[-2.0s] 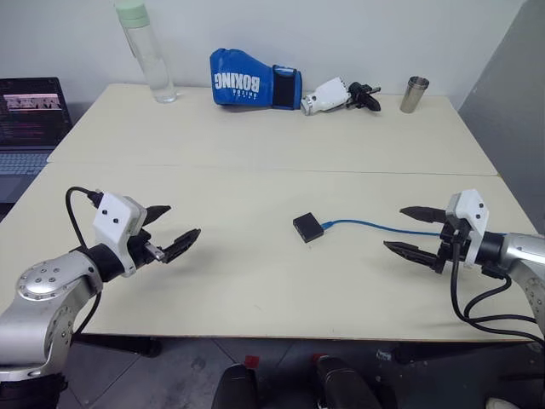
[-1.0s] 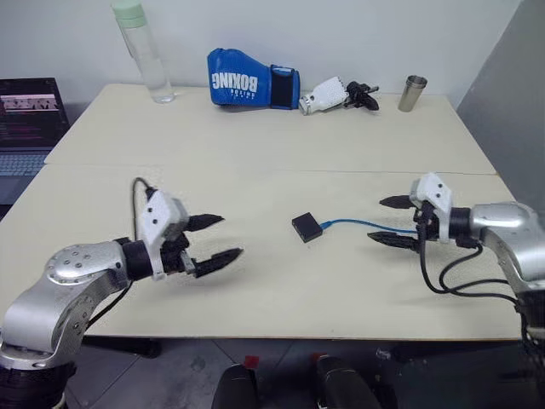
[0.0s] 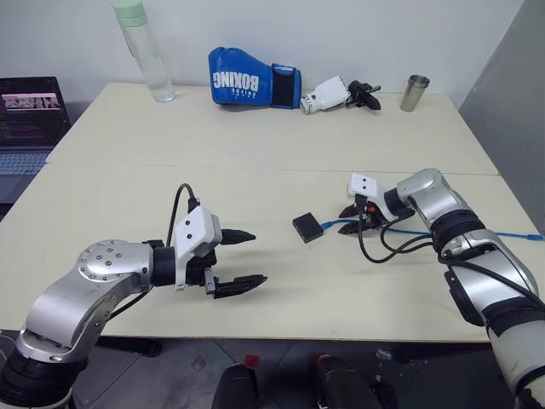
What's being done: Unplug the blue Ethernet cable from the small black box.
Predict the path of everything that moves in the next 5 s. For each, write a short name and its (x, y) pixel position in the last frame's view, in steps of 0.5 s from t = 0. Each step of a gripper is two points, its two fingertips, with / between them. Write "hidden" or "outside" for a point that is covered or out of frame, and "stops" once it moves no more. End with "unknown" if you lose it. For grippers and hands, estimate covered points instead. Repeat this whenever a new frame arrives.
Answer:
small black box: (308, 228) (306, 227) (302, 228) (307, 232) (307, 231) (293, 208) (279, 185) (267, 185) (259, 186) (260, 188) (259, 193)
blue Ethernet cable: (431, 233) (430, 237) (423, 242) (427, 247) (426, 248) (410, 236) (394, 224) (384, 223) (377, 223) stops
left gripper: (256, 237)/(267, 278) (254, 236)/(265, 275) (244, 227)/(258, 260) (245, 226)/(260, 259) (245, 223)/(261, 255) (245, 211)/(261, 232) (244, 199)/(261, 210) (257, 194)/(269, 204) (265, 192)/(272, 199) (266, 195)/(271, 200) (265, 200)/(268, 206)
right gripper: (338, 216)/(338, 232) (338, 224)/(338, 228) (336, 222)/(336, 226) (329, 231)/(328, 240) (323, 231)/(322, 242) (309, 209)/(310, 218) (296, 187)/(299, 194) (285, 187)/(287, 195) (278, 186)/(280, 197) (276, 185)/(279, 200) (280, 189)/(281, 210)

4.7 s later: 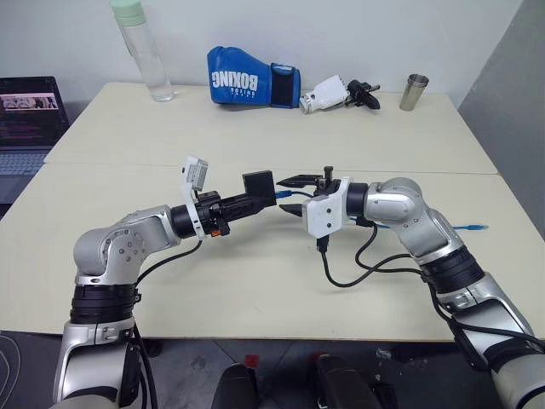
small black box: (259, 189) (259, 195) (260, 201) (263, 202) (264, 204) (263, 205) (259, 208) (244, 207) (237, 199) (230, 190) (209, 187)
blue Ethernet cable: (377, 224) (378, 226) (379, 229) (379, 229) (376, 230) (372, 232) (372, 234) (381, 231) (378, 226) (375, 222) (375, 221)
left gripper: (267, 197)/(271, 201) (265, 203)/(267, 210) (264, 207)/(264, 217) (266, 209)/(266, 219) (267, 210)/(266, 221) (266, 211)/(265, 222) (261, 215)/(261, 225) (247, 213)/(247, 222) (241, 204)/(243, 213) (235, 196)/(238, 204) (212, 193)/(218, 199)
right gripper: (276, 183)/(278, 205) (282, 193)/(283, 214) (285, 201)/(284, 221) (278, 206)/(278, 224) (277, 207)/(277, 223) (276, 212)/(276, 221) (283, 218)/(282, 225) (321, 210)/(321, 214) (329, 187)/(320, 196) (337, 164)/(318, 179) (303, 171)/(286, 198)

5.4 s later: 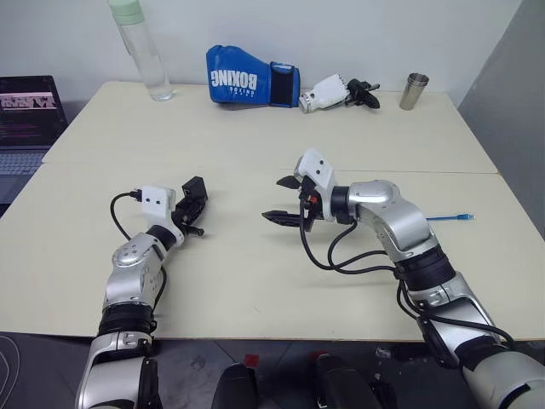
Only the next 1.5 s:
small black box: (195, 191) (203, 204) (206, 212) (206, 216)
left gripper: (198, 196)/(204, 200) (193, 199)/(215, 205) (186, 210)/(210, 221) (181, 217)/(204, 230)

